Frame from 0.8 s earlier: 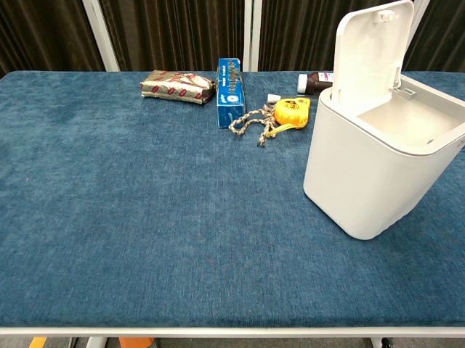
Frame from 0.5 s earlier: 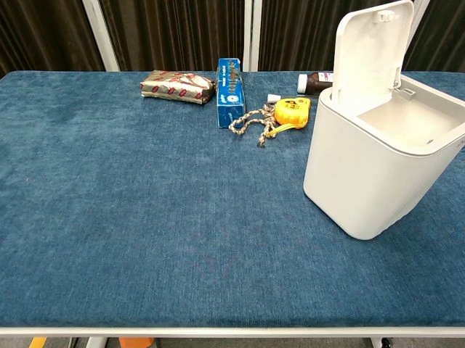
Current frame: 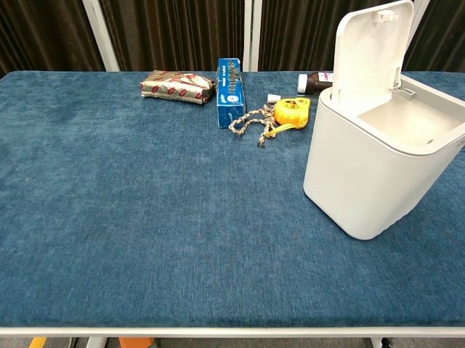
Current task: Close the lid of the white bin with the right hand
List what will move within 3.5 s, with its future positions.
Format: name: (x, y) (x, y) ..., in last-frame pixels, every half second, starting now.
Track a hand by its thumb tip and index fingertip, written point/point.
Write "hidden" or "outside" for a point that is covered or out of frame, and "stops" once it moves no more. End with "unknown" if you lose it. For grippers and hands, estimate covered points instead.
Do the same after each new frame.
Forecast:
white bin lid: (371, 57) (371, 57) (371, 57) (378, 57) (391, 82) (395, 109) stops
black robot hand: outside outside (442, 36)/(371, 4) (453, 43)/(378, 10) (449, 63)/(392, 58) (435, 85)/(400, 107) (442, 76)/(407, 94) outside

